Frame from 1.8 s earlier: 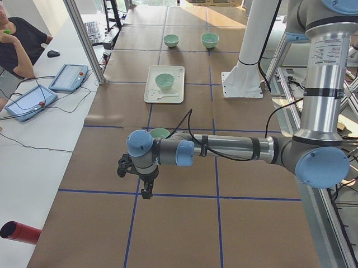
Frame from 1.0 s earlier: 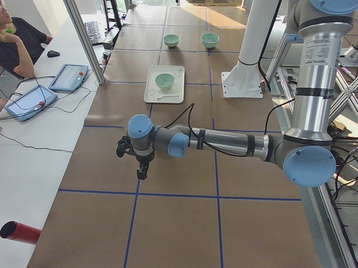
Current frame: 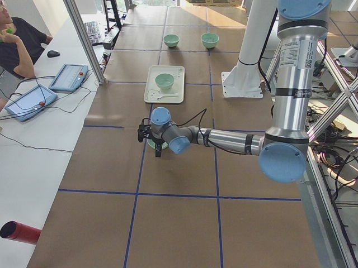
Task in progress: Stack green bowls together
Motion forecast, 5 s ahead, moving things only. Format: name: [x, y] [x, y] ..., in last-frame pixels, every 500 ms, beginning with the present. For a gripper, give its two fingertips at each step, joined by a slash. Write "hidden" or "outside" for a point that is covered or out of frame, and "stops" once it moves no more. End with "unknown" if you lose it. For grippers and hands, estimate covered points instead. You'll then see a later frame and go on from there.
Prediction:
green bowl: [158, 142] [158, 142] [159, 134] [159, 125] [157, 113] [153, 99] [151, 88] [154, 85] [157, 83] [161, 81] [164, 80]
green bowl: [171, 40] [171, 40] [171, 40] [171, 40] [171, 40] [171, 40] [171, 40] [171, 38] [172, 37] [168, 33] [166, 30]
robot's left gripper: [158, 155]/[159, 140] [161, 157]/[162, 144] [164, 152]/[164, 148] [166, 144]/[166, 143] [157, 118]/[157, 117] [153, 97]/[152, 97] [153, 95]/[153, 94] [154, 95]/[154, 94] [161, 91]/[161, 90] [164, 85]/[164, 85] [170, 83]/[169, 82]
robot's right gripper: [174, 2]/outside [173, 2]/outside [174, 2]/outside [172, 6]/[172, 3] [169, 19]/[169, 16] [171, 34]/[171, 30] [173, 40]/[173, 36] [174, 41]/[174, 39] [173, 38]/[173, 38] [169, 32]/[169, 32] [167, 30]/[167, 30]

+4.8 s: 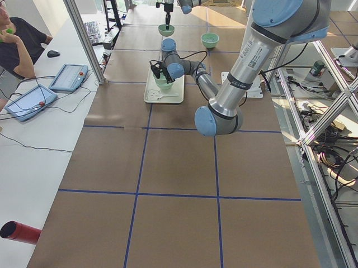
robot's left gripper: [168, 84]/[168, 83] [169, 82]/[169, 82] [168, 83]/[168, 83] [169, 85]/[165, 79] [165, 85]/[160, 75] [159, 87]/[155, 76] [152, 96]/[151, 84] [144, 108]/[144, 95] [144, 111]/[144, 98] stops
robot's right gripper: [168, 31]/[168, 31] [166, 30]/[167, 30] [166, 30]/[166, 30] [166, 30]/[166, 30] [163, 30]/[163, 30] [160, 39]/[160, 39] [165, 53]/[165, 53] [168, 65]/[168, 64] [167, 69]/[167, 68] [165, 70]/[165, 70] [164, 71]/[165, 68]

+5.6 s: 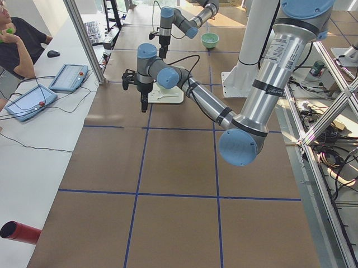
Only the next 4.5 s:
robot's left gripper: [144, 112]/[144, 100] [143, 121]/[145, 108] [141, 150]/[146, 134] [151, 182]/[156, 163] [156, 192]/[161, 172] [157, 192]/[161, 173] [162, 195]/[164, 175] stops
robot's right gripper: [161, 64]/[164, 60] [165, 45]/[166, 40] [169, 24]/[168, 19] [178, 11]/[175, 7] [180, 8]/[178, 5] [178, 7]/[177, 3] stops

